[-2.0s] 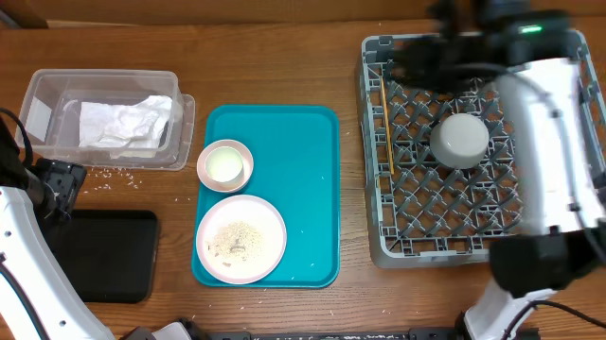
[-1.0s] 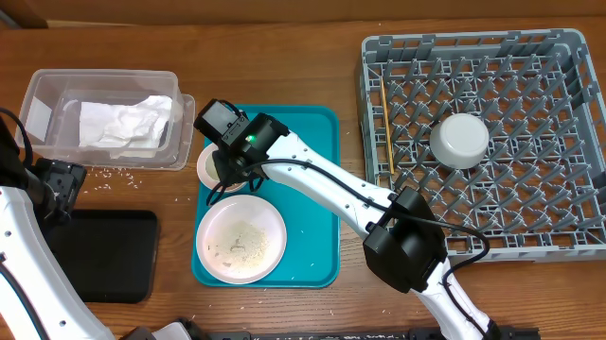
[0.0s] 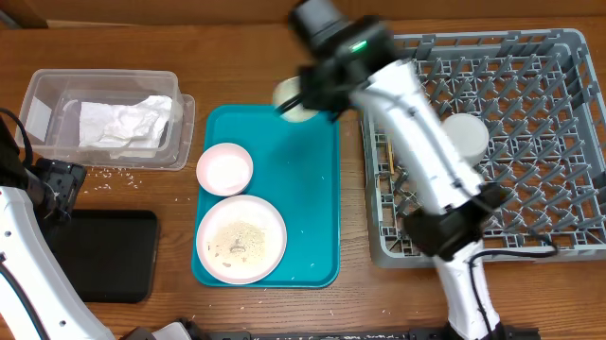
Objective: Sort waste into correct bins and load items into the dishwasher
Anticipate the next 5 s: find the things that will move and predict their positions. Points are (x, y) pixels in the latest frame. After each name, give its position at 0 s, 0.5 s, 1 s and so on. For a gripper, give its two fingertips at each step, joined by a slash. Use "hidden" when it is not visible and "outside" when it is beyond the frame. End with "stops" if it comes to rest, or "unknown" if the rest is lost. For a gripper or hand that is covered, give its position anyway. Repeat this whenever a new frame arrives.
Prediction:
white cup: (294, 100) (321, 158) (316, 174) (316, 174) (320, 162) (404, 141) (468, 137) (427, 157) (432, 158) (454, 174) (453, 174)
robot's right gripper: (323, 103)/(324, 103) (341, 157)/(342, 157) (329, 166)/(341, 165) (275, 174)/(297, 169) (307, 184)/(307, 184) (440, 63)/(440, 63) (443, 147)/(443, 147) (435, 150)/(435, 150) (444, 153)/(445, 155) (493, 159)/(497, 164) (454, 138)/(458, 140)

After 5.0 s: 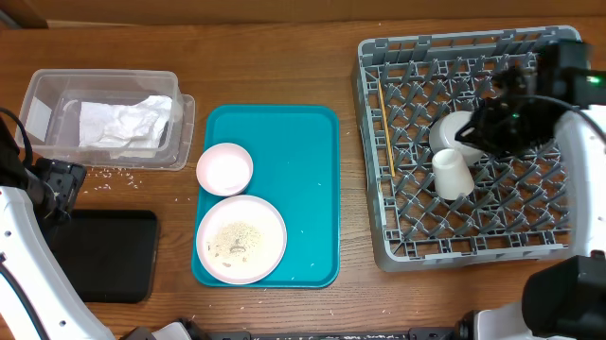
small pink bowl: (224, 169) (224, 169) (224, 169) (224, 169) (224, 169) (224, 169) (224, 169) (224, 169) (224, 169) (241, 169) (268, 169)
robot's right gripper: (454, 138)/(458, 140) (454, 153)/(454, 153) (460, 167)/(460, 167) (476, 143)/(476, 143) (460, 161)/(460, 161) (492, 164)/(492, 164) (459, 111)/(459, 111) (458, 124)/(458, 124) (300, 119)/(332, 118) (246, 172)/(270, 168) (263, 181)/(271, 180)

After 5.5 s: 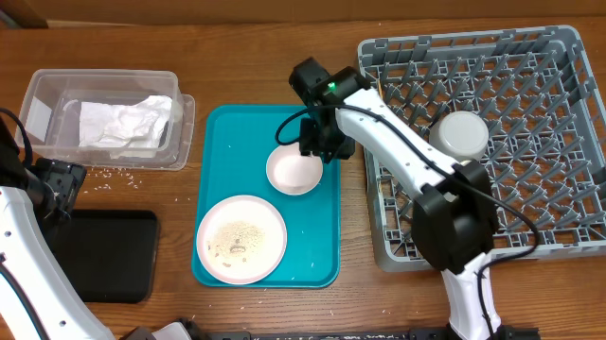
small pink bowl: (294, 169) (294, 169) (294, 169) (319, 125) (375, 77) (428, 50) (441, 64) (430, 65) (446, 76) (450, 90) (449, 90)
robot's right gripper: (310, 154)/(333, 155) (251, 172)/(272, 165) (268, 173)/(277, 170) (268, 173)/(269, 173) (380, 50)/(380, 50) (425, 42)/(425, 42) (443, 50)/(443, 50) (432, 50)/(432, 50) (478, 47)/(480, 60) (486, 52)/(491, 57) (455, 74)/(456, 74)

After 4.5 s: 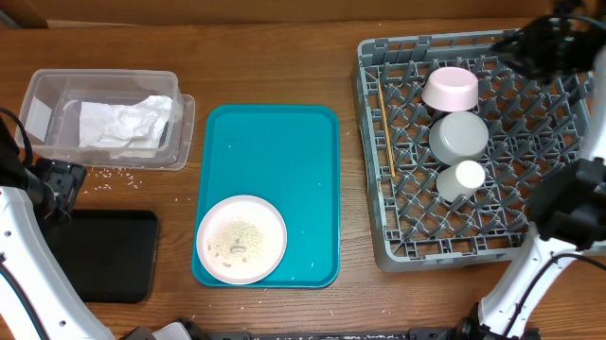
robot's right gripper: (486, 52)/(491, 57) (455, 74)/(456, 74) (469, 104)/(469, 104) (463, 66)/(470, 69) (462, 117)/(466, 119) (466, 144)/(466, 144) (456, 65)/(483, 78) (439, 76)/(464, 88) (421, 75)/(431, 79) (263, 177)/(299, 159) (225, 225)/(261, 194)

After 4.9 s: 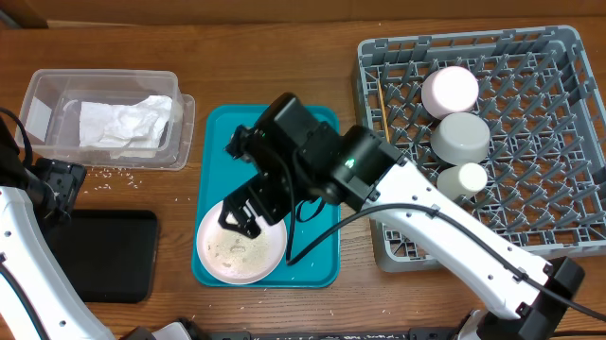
pink plate: (241, 239) (241, 239) (241, 239) (241, 239) (241, 239) (241, 239) (241, 239) (242, 239) (239, 239) (229, 230) (194, 223)
pile of rice: (238, 244) (238, 244) (238, 244) (238, 244) (238, 244) (238, 244) (239, 244) (241, 244) (238, 244) (228, 236) (193, 230)
robot's left gripper: (52, 250)/(74, 192) (52, 250)/(74, 192) (53, 246)/(73, 188) (148, 212)/(187, 170) (255, 241)/(302, 223) (266, 221)/(292, 216) (278, 214)/(293, 211) (274, 229)/(287, 226) (279, 231)/(279, 231) (272, 223)/(272, 223) (237, 210)/(237, 210)
robot's right gripper: (226, 224)/(262, 193) (333, 150)/(380, 151) (450, 113)/(494, 139) stops

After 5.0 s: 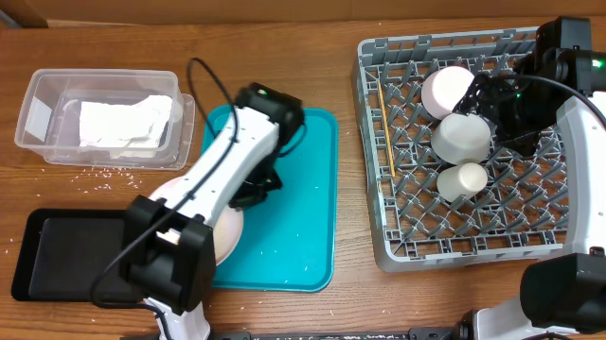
pink plate: (194, 223) (137, 230) (102, 239) (96, 232) (87, 224) (75, 222) (99, 220) (172, 206) (246, 192) (257, 200) (263, 205)
pile of rice: (193, 230) (139, 237) (104, 251) (104, 257) (103, 262) stops
robot's left gripper: (237, 210)/(237, 210) (167, 201)/(167, 201) (129, 199)/(129, 199) (99, 194)/(99, 194) (55, 201)/(55, 201) (34, 200)/(33, 200) (33, 206)/(32, 206) (138, 180)/(138, 180) (290, 176)/(290, 176) (294, 202)/(310, 200) (214, 158)/(240, 147)

